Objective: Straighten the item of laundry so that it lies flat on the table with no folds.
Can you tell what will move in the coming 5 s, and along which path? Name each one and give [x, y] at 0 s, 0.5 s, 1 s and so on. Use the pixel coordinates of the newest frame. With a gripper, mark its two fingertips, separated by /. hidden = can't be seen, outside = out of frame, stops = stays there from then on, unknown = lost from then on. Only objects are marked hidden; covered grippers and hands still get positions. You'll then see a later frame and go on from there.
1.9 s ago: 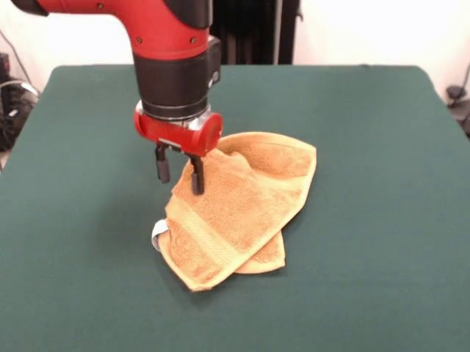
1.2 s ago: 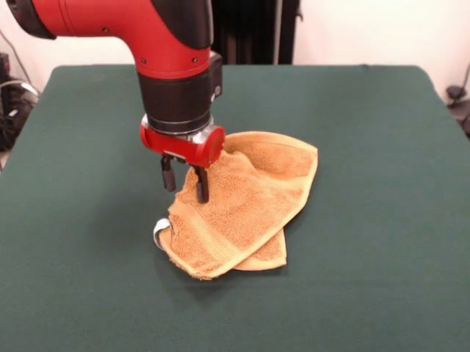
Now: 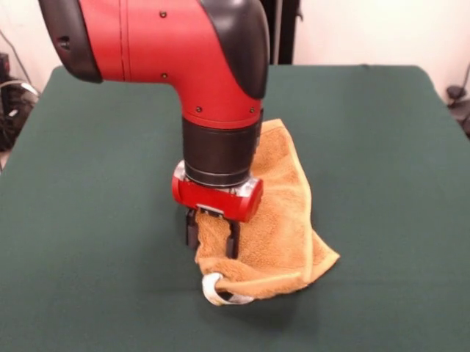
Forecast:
gripper: [224, 257]/[196, 247] [226, 260]/[197, 250] [220, 248]/[192, 237] [174, 201]/[146, 186] [159, 218]/[130, 201] [171, 239]/[142, 222] [171, 249]/[143, 232] [178, 259]/[150, 243] [197, 267]/[168, 250] [186, 262]/[158, 246] [191, 240]/[160, 224]

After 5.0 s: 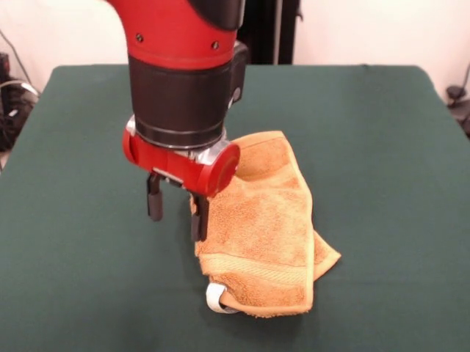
gripper: [192, 238]/[161, 222] [211, 233]/[178, 218] [242, 237]/[209, 224] [260, 237]/[226, 225] [264, 229]/[231, 218] [283, 209]/[248, 199] [293, 201]/[257, 192] [293, 208]/[258, 200] [302, 200]/[267, 192] [309, 183]/[276, 177] [311, 179]/[279, 173]

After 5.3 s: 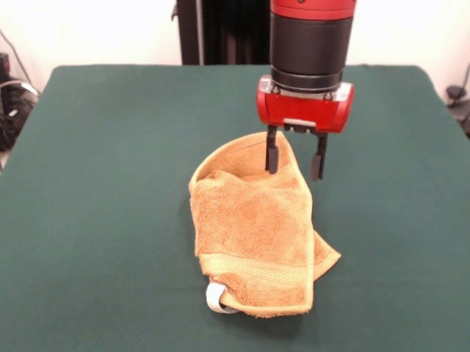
gripper: [312, 179]/[279, 173] [319, 180]/[286, 175] [324, 168]/[292, 165] [324, 164]/[292, 161] [314, 164]/[283, 161] [299, 166]/[269, 163] [310, 165]/[280, 161] [314, 164]/[284, 161] [310, 160]/[281, 158] [302, 153]/[273, 151] [304, 153]/[276, 150]

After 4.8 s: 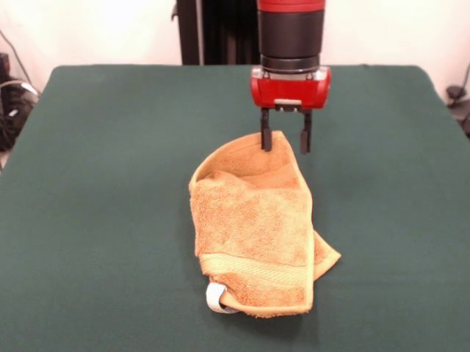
gripper: [301, 152]/[273, 150] [305, 157]/[278, 155] [303, 169]/[277, 167] [287, 173]/[261, 171] [248, 165]/[222, 160] [232, 160]/[205, 154] [246, 163]/[218, 158] [255, 161]/[226, 156] [249, 161]/[220, 156] [250, 163]/[221, 158] [236, 165]/[207, 160]

